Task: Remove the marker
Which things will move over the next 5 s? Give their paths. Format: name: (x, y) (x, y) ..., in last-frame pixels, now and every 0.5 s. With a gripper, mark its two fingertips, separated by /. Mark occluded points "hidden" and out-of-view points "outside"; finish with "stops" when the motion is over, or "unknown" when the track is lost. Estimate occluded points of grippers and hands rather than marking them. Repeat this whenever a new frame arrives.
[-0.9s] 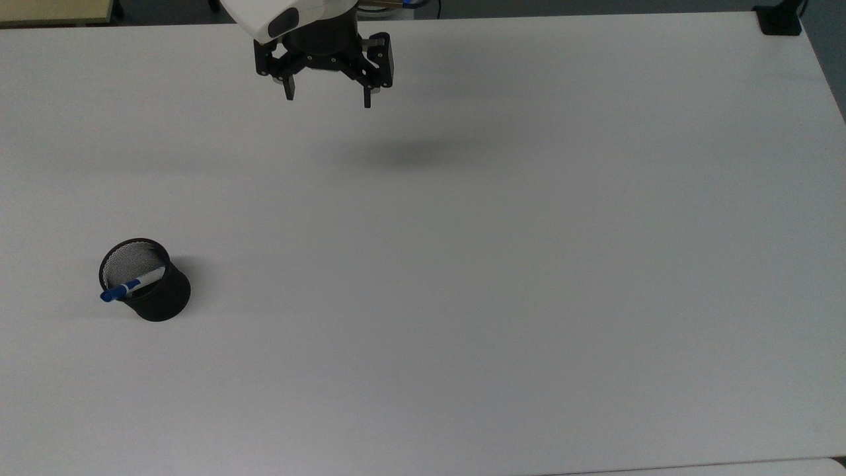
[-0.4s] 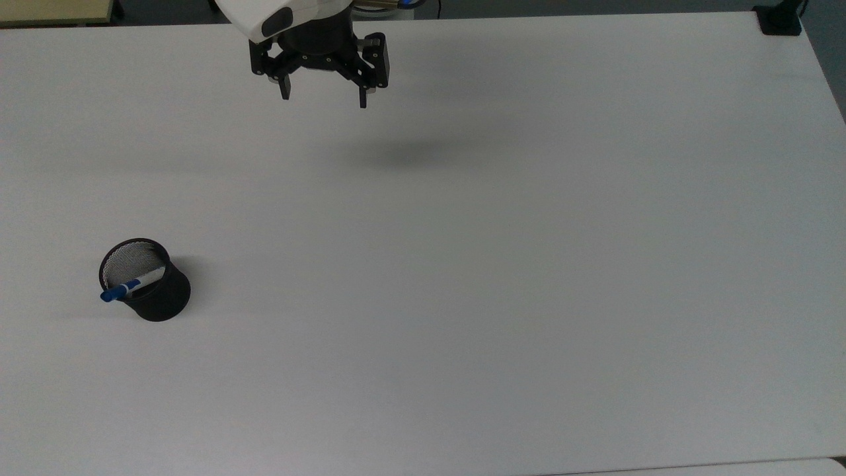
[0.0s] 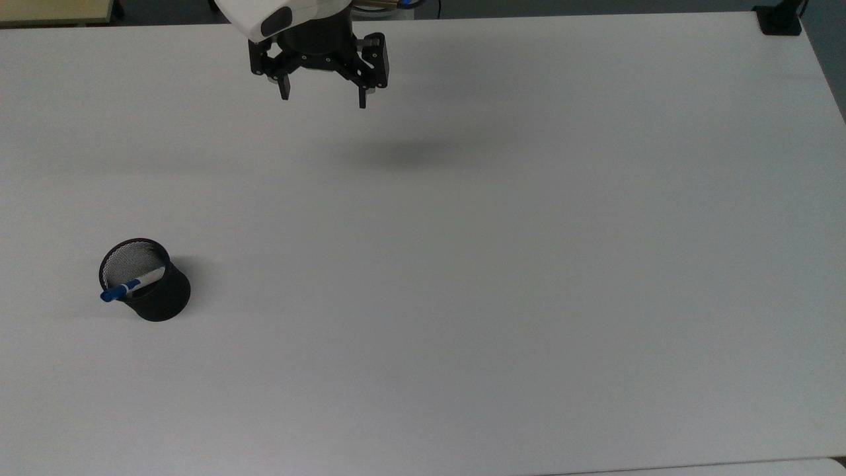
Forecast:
blue and white marker: (135, 283) (135, 283) (135, 283) (135, 283) (135, 283) (135, 283) (135, 283) (134, 284) (127, 284) (91, 265) (120, 250)
gripper: (289, 94)/(359, 101) (241, 105)/(312, 117) (158, 151)/(226, 170) (121, 204)/(185, 225) (87, 241)/(149, 265) (69, 269)/(130, 293) (85, 294)/(125, 310) (100, 304)/(112, 309) (94, 305)/(106, 310) (46, 283)/(61, 289) (67, 269)/(82, 274)

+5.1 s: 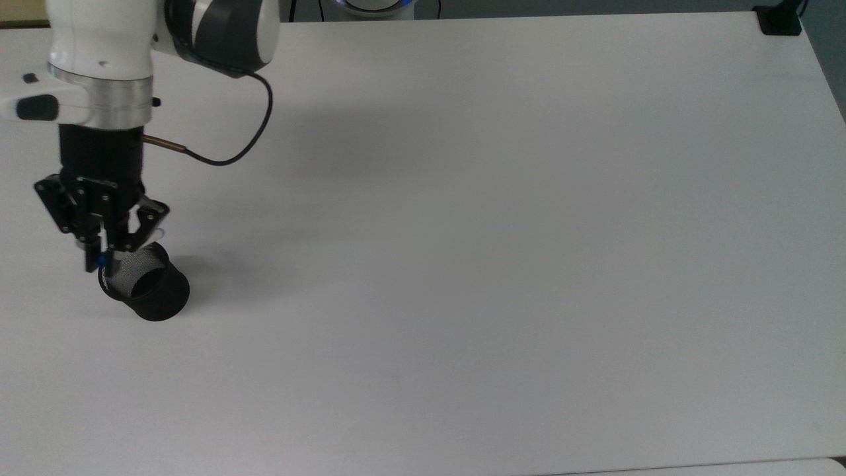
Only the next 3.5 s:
blue and white marker: (130, 247) (218, 242) (278, 246) (312, 263) stops
gripper: (89, 270)/(104, 274) (195, 272)/(210, 274) (277, 287)/(291, 287) (298, 297)/(321, 295) (282, 282)/(350, 278) (299, 141)/(371, 138) (301, 43)/(376, 46) (297, 37)/(371, 41)

